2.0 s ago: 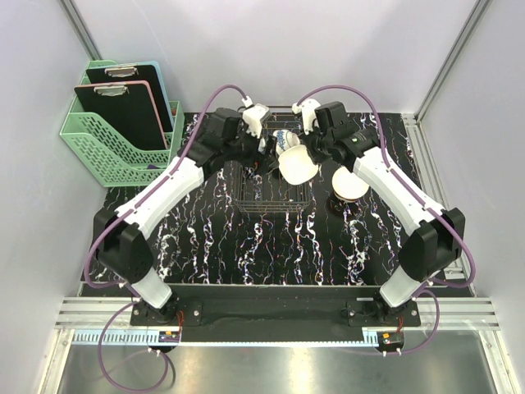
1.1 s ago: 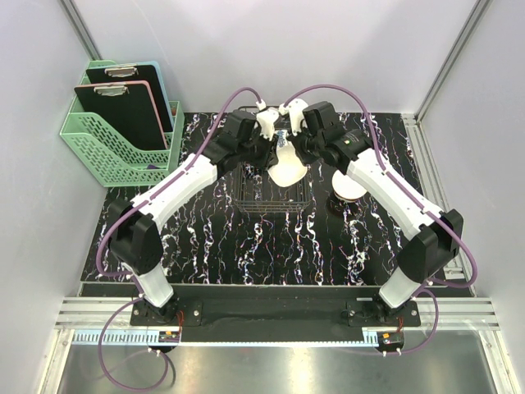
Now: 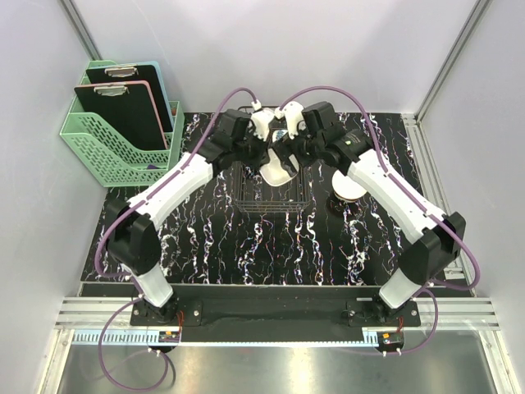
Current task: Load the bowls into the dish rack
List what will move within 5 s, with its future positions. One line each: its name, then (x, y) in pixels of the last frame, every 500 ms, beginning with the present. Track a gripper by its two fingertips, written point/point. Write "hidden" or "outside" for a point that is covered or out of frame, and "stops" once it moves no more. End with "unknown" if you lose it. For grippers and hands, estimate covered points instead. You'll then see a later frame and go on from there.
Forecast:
lime green square bowl with white interior: (278, 167) (266, 174) (267, 180) (267, 180) (267, 177) (267, 175) (267, 174) (267, 172) (270, 166) (278, 163) (283, 170)
robot's left gripper: (267, 159)/(268, 159) (261, 166)/(261, 167) (264, 170)/(265, 170) (263, 166)/(263, 167) (262, 164)/(263, 165) (262, 163)/(263, 163) (261, 162)/(262, 163) (255, 154)/(266, 168) (197, 138)/(220, 151) (181, 158)/(205, 169) (177, 167)/(201, 177)
robot's right gripper: (284, 165)/(304, 147) (279, 171)/(289, 159) (276, 177)/(279, 171) (277, 182)/(277, 179) (277, 181)/(275, 182) (277, 178)/(275, 179) (276, 175)/(275, 177) (277, 175)/(275, 176) (275, 168)/(283, 168) (270, 172)/(281, 163) (281, 176)/(290, 164)

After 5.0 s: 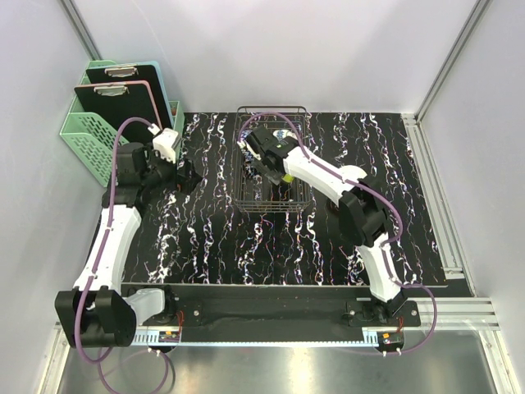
lime green square bowl with white interior: (283, 170) (284, 174) (284, 179) (284, 183) (284, 182) (285, 175) stops
robot's left gripper: (177, 167)/(201, 177) (174, 168)/(199, 177) (173, 168)/(197, 177) (171, 168)/(195, 177) (171, 168)/(195, 177) (171, 168)/(195, 177) (172, 168)/(196, 178) (197, 163)/(216, 182) (240, 165)/(255, 188) (246, 165)/(260, 188) (246, 165)/(260, 188)
robot's right gripper: (281, 176)/(290, 164) (283, 181)/(290, 168) (282, 183)/(289, 170) (278, 196)/(287, 175) (279, 192)/(287, 171) (285, 181)/(293, 161) (278, 176)/(289, 156) (314, 135)/(335, 124) (362, 185)/(381, 181) (359, 187)/(374, 184) (362, 185)/(364, 185)

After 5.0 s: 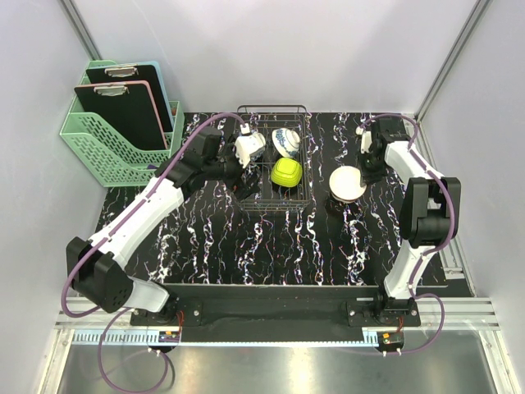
orange round bowl with white interior: (348, 183) (348, 171) (337, 163) (310, 160) (292, 161) (283, 163) (275, 164) (271, 166) (258, 155) stops
robot's left gripper: (246, 165)/(260, 188) (245, 165)/(260, 188) (246, 165)/(263, 185) (250, 151)/(270, 165) (257, 152)/(276, 163) (261, 156)/(275, 163) (266, 158)/(268, 159) (264, 160)/(265, 160) (253, 149)/(254, 150) (259, 151)/(260, 152) (260, 149)/(261, 149)
robot's right gripper: (362, 185)/(364, 185) (363, 183)/(363, 183) (362, 154)/(362, 154) (321, 152)/(321, 152) (305, 157)/(305, 157) (297, 156)/(297, 156) (290, 155)/(290, 155) (273, 166)/(292, 152) (272, 167)/(285, 156) (271, 162)/(276, 158) (271, 159)/(271, 159)

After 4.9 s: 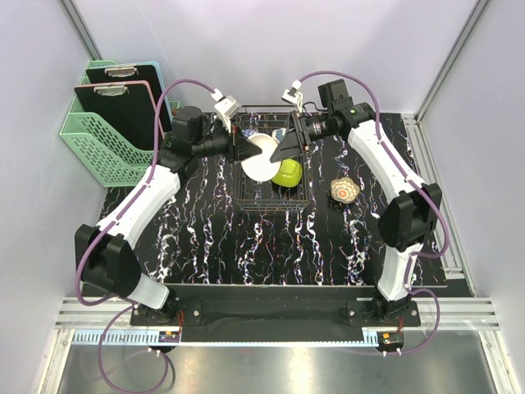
orange round bowl with white interior: (261, 158) (261, 157) (261, 157) (260, 157) (258, 161) (263, 158) (268, 156) (257, 166) (257, 171) (257, 174) (257, 176)
robot's left gripper: (260, 148)/(261, 149) (260, 149)/(261, 149) (261, 148)/(262, 149) (258, 147)/(263, 151) (229, 136)/(245, 145) (166, 148)/(187, 150) (155, 162)/(177, 164) (153, 166)/(174, 168) (150, 166)/(172, 168) stops
robot's right gripper: (271, 160)/(271, 159) (272, 159)/(271, 159) (272, 157)/(270, 159) (271, 157)/(270, 158) (268, 160)/(269, 162) (264, 160)/(276, 153) (269, 166)/(278, 151) (258, 180)/(260, 161) (264, 180)/(263, 161) stops

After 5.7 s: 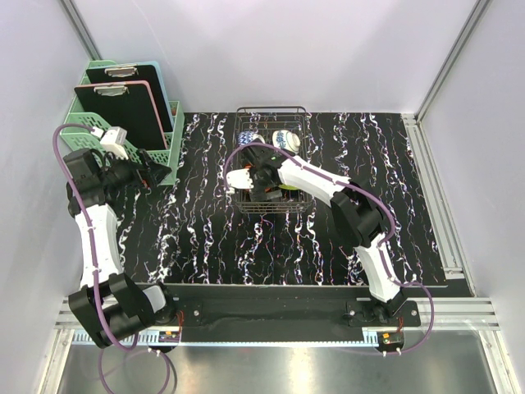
small scalloped floral bowl: hidden hidden (345, 190) (345, 190) (345, 190) (341, 192) (341, 176) (323, 157) (301, 160) (293, 162) (291, 162)
robot's left gripper: (148, 167)/(169, 168) (148, 167)/(169, 168) (159, 166)/(180, 174) (189, 168)/(209, 183) (191, 170)/(212, 185) (197, 170)/(218, 187) (215, 172)/(233, 189) (247, 153)/(263, 167) (271, 151)/(287, 165) (273, 154)/(286, 164) (279, 157)/(281, 159)
robot's right gripper: (272, 191)/(266, 168) (267, 188)/(264, 163) (328, 130)/(345, 117) (355, 174)/(372, 170) (348, 188)/(363, 186) (352, 195)/(354, 194) (356, 182)/(356, 182) (327, 149)/(327, 149) (310, 152)/(310, 152) (307, 153)/(307, 153) (304, 152)/(304, 152)

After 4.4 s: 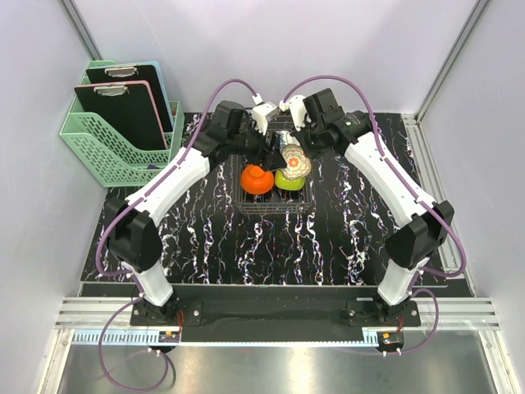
small scalloped floral bowl: (294, 162) (291, 163) (289, 162) (284, 165) (279, 167) (276, 169) (276, 168) (275, 169) (273, 171) (276, 170) (287, 165)
robot's left gripper: (273, 154)/(286, 164) (278, 157)/(282, 160) (280, 158)/(280, 158) (278, 159)/(278, 159) (270, 157)/(270, 157) (270, 161)/(270, 161) (271, 161)/(271, 161) (269, 158)/(271, 161) (263, 151)/(270, 160) (247, 144)/(256, 152) (214, 148)/(224, 154)
robot's right gripper: (307, 153)/(307, 153) (304, 153)/(304, 153) (300, 152)/(303, 150) (283, 165)/(302, 146) (288, 156)/(299, 146) (280, 166)/(285, 165) (281, 165)/(282, 166) (281, 164)/(282, 165) (281, 167)/(282, 168) (279, 165)/(285, 165) (283, 164)/(293, 161)

